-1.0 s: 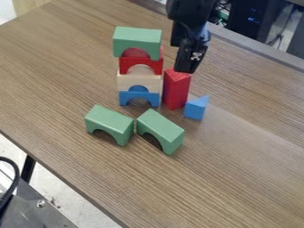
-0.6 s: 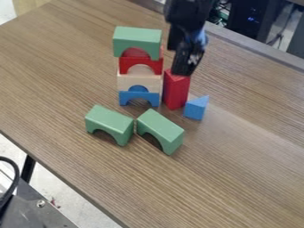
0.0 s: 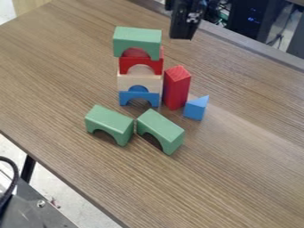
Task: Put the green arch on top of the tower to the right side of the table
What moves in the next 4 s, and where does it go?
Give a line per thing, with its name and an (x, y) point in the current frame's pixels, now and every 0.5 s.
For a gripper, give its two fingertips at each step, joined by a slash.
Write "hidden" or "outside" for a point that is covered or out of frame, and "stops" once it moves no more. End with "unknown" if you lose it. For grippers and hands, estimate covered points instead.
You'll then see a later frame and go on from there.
green arch block: (137, 43) (137, 43) (138, 45) (140, 47) (163, 7) (199, 77) (212, 124) (220, 141) (225, 151)
black robot gripper: (181, 38)/(172, 10) (158, 40)/(149, 14) (140, 56)/(133, 29) (131, 64)/(128, 40) (155, 30)/(154, 8) (184, 93)/(192, 75) (191, 139)/(206, 120) (202, 155)/(216, 136) (209, 164)/(223, 146)

